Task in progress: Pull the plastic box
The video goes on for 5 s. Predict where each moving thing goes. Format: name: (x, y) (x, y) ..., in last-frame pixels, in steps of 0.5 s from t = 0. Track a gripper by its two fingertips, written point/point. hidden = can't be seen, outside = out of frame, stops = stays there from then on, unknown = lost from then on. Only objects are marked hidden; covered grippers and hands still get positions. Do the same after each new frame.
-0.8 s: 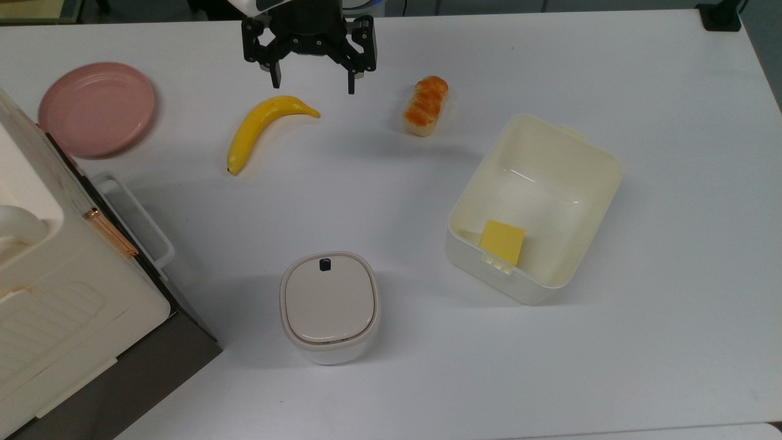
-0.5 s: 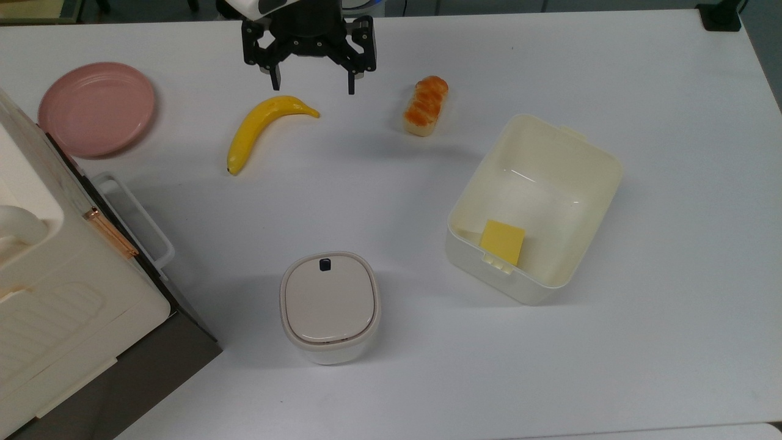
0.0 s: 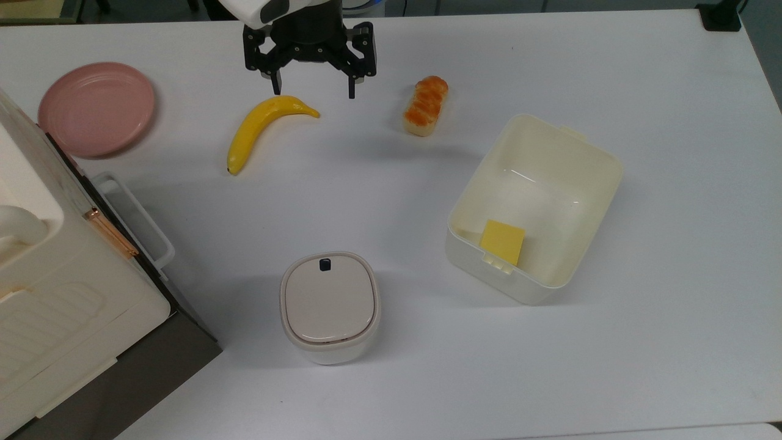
translucent plastic box: (534, 209) (534, 209) (534, 209) (534, 209) (534, 209) (534, 209) (534, 209) (534, 209) (534, 209) (530, 208) (515, 203)
yellow block: (502, 243) (502, 243) (502, 243) (502, 243) (502, 243) (502, 243) (502, 243) (502, 243) (502, 243) (497, 242) (483, 238)
gripper: (281, 91)/(349, 94) (282, 91)/(349, 95) (283, 93)/(350, 96) (284, 95)/(351, 98) (289, 100)/(355, 103) (289, 101)/(355, 103) (312, 111)/(374, 96) (435, 146)/(475, 111) (495, 178)/(526, 140) (486, 209)/(511, 172) (441, 191)/(466, 149)

